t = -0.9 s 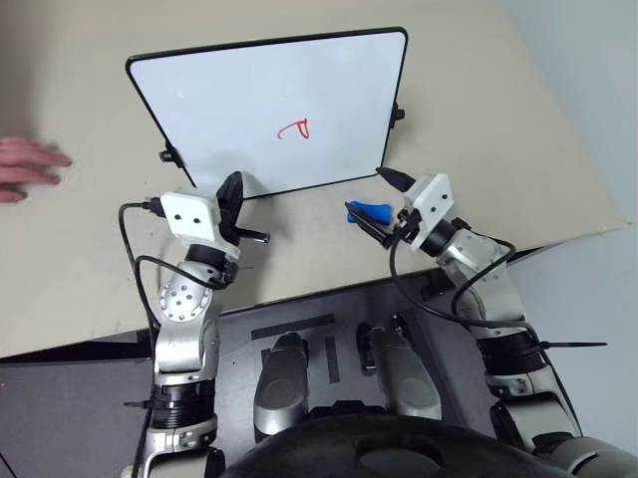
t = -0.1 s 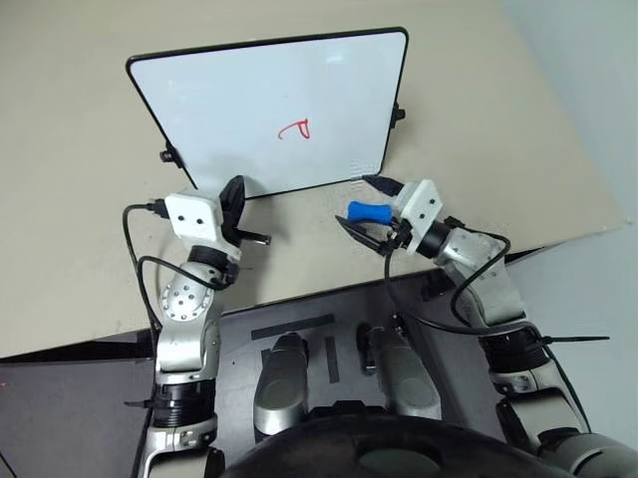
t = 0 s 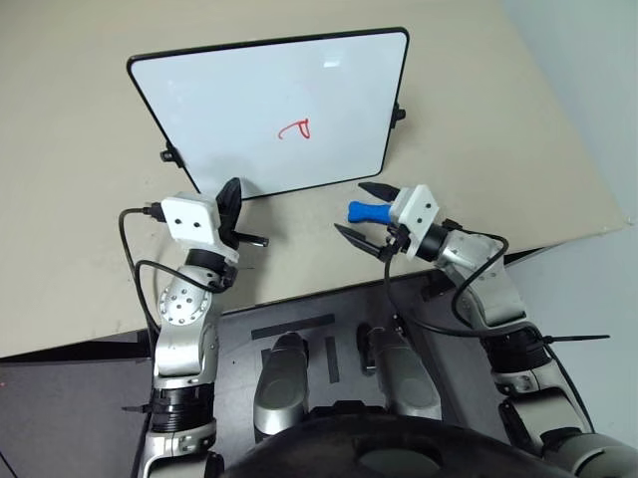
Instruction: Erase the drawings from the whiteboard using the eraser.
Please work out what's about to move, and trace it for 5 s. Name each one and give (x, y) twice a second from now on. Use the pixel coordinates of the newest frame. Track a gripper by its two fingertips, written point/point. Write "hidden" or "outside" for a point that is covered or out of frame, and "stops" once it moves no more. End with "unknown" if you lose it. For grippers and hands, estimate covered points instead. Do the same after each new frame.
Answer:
blue bone-shaped eraser: (370, 213) (370, 213) (363, 205) (350, 191) (318, 160) (309, 128) (305, 101) (287, 142) (265, 115) (286, 158) (325, 195)
left gripper: (235, 177)/(239, 180) (239, 172)/(243, 175) (241, 169)/(245, 172) (241, 168)/(245, 171) (243, 168)/(247, 171) (241, 165)/(245, 168) (242, 162)/(246, 165) (244, 159)/(248, 162) (245, 158)/(249, 161) (245, 159)/(249, 162) (242, 163)/(246, 166)
right gripper: (358, 184)/(334, 224) (364, 203)/(343, 241) (357, 201)/(344, 227) (344, 190)/(341, 200) (310, 164)/(311, 162) (300, 137)/(303, 131) (294, 112)/(297, 106) (278, 151)/(282, 146) (255, 126)/(259, 122) (278, 167)/(282, 163) (318, 203)/(321, 199)

